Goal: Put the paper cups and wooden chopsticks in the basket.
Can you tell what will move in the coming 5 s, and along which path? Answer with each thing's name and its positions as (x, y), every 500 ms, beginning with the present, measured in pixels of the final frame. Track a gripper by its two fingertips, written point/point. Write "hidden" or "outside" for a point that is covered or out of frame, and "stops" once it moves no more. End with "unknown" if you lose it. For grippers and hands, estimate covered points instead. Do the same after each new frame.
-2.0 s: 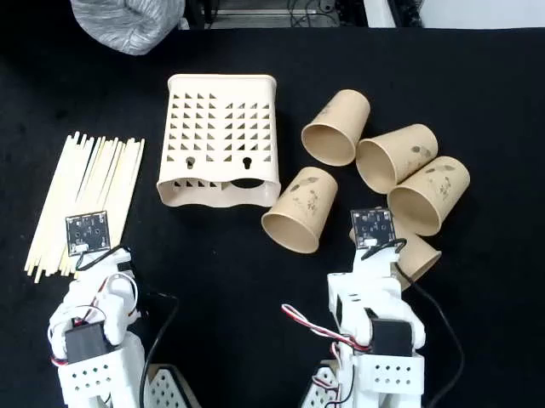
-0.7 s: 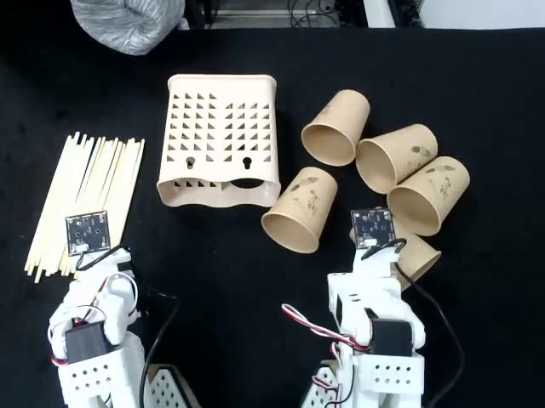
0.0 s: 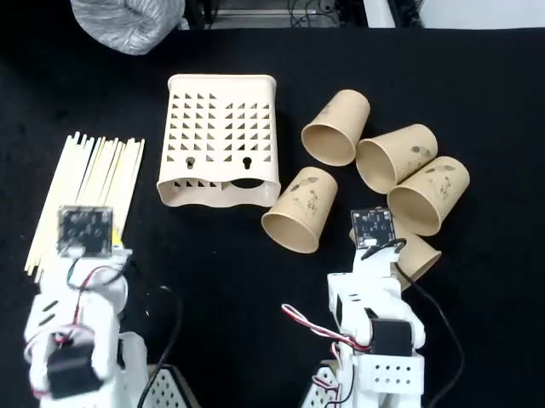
beige plastic basket: (220, 140) (220, 140) (220, 140) (220, 140) (218, 134) (217, 133) (217, 133) (217, 133) (211, 129) (207, 137) (220, 171)
brown paper cup: (300, 210) (300, 210) (300, 210) (300, 210) (300, 210) (300, 210) (300, 210) (300, 210) (300, 210) (300, 210) (317, 217)
left gripper: (99, 231)/(114, 226) (104, 212)/(152, 202) (128, 207)/(178, 211) (140, 187)/(184, 186) (139, 176)/(163, 170) (145, 173)/(158, 165) (147, 172)/(162, 168) (150, 171)/(166, 170) (149, 166)/(161, 165) (146, 163)/(155, 159) (143, 160)/(153, 155)

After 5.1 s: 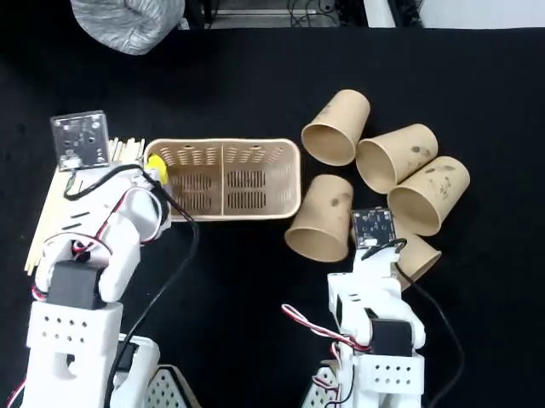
brown paper cup: (321, 219) (324, 220) (324, 220) (324, 220) (324, 220) (321, 220) (315, 219) (310, 218) (317, 220) (330, 225) (289, 176)
left gripper: (142, 160)/(153, 155) (139, 166)/(151, 162) (144, 169)/(156, 164) (141, 164)/(178, 153) (96, 178)/(154, 165) (75, 200)/(127, 191) (84, 218)/(123, 211) (93, 237)/(118, 231) (97, 244)/(117, 239) stops
right gripper: (364, 252)/(371, 252) (364, 252)/(371, 252) (364, 252)/(371, 252) (364, 252)/(371, 252) (359, 251)/(368, 250) (349, 245)/(359, 241) (337, 236)/(347, 228) (325, 227)/(334, 215) (336, 222)/(346, 211) (364, 220)/(373, 213) (322, 151)/(331, 143)

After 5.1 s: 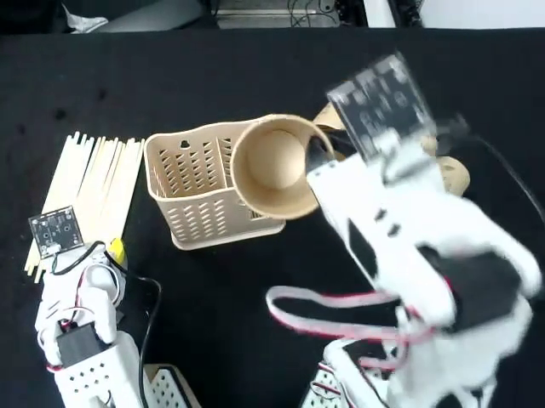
brown paper cup: (281, 167) (261, 129) (253, 124) (250, 151) (253, 158) stops
brown paper cup: (336, 127) hidden hidden (336, 127) (336, 127) (336, 127) (336, 127) (337, 127) (346, 121) (335, 122) (282, 149)
right gripper: (313, 137)/(323, 129) (290, 103)/(300, 98) (282, 101)/(291, 97) (263, 124)/(281, 113) (298, 130)/(324, 105) (339, 136)/(371, 100) (343, 141)/(372, 104) (351, 135)/(368, 110) (366, 119)/(375, 111) (356, 111)/(364, 104) (308, 129)/(317, 122)

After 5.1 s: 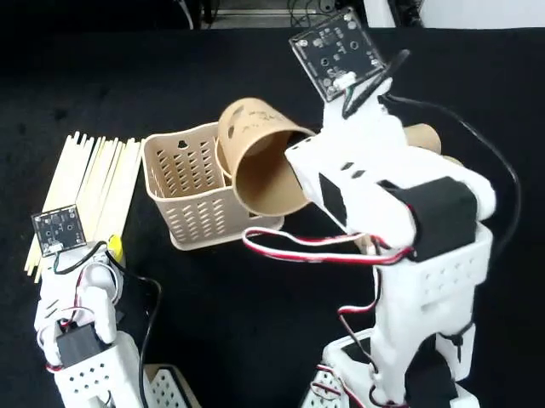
brown paper cup: (268, 156) (266, 160) (262, 156) (258, 151) (255, 152) stops
brown paper cup: (399, 157) (399, 157) (399, 157) (399, 157) hidden hidden hidden (403, 157) (394, 154) (376, 140) (319, 136)
brown paper cup: (429, 196) (429, 196) (429, 196) (429, 196) (429, 196) (429, 196) (430, 197) (432, 198) (467, 214) (488, 224) hidden
right gripper: (295, 134)/(304, 127) (292, 134)/(301, 127) (286, 127)/(296, 121) (280, 120)/(290, 116) (308, 130)/(324, 115) (340, 142)/(364, 115) (370, 152)/(396, 119) (396, 160)/(419, 129) (404, 147)/(419, 131) (398, 125)/(408, 119) (343, 110)/(355, 104)

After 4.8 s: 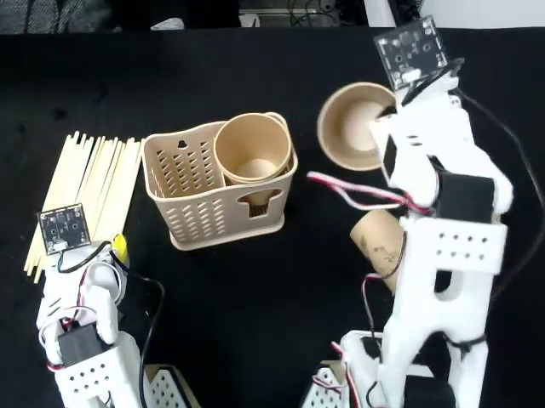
brown paper cup: (252, 154) (252, 154) (252, 154) (252, 154) (252, 154) (255, 154) (263, 155) (251, 155) stops
brown paper cup: (361, 127) (271, 147) (260, 150) (258, 150) (250, 138) (255, 149) (263, 150) (251, 150) stops
right gripper: (387, 109)/(398, 105) (293, 110)/(307, 104) (284, 123)/(295, 117) (282, 119)/(293, 114) (267, 102)/(282, 99) (257, 106)/(271, 98) (269, 134)/(280, 128) (298, 122)/(313, 112) (412, 178)/(440, 147) (470, 228)/(505, 193) (481, 234)/(504, 205)

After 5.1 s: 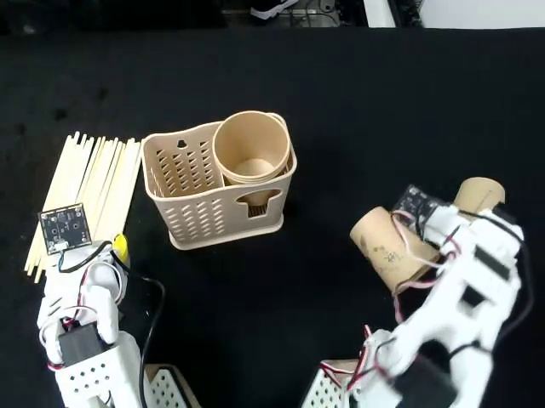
brown paper cup: (473, 221) (466, 218) (459, 175) (333, 141) (266, 143) (257, 146) (253, 144) stops
right gripper: (482, 233)/(502, 206) (482, 222)/(491, 212) (475, 170)/(485, 163) (357, 127)/(367, 120) (288, 119)/(297, 111) (269, 118)/(280, 108) (253, 116)/(267, 104) (238, 115)/(255, 99) (312, 165)/(329, 145) (385, 214)/(402, 192) (409, 268)/(422, 239)

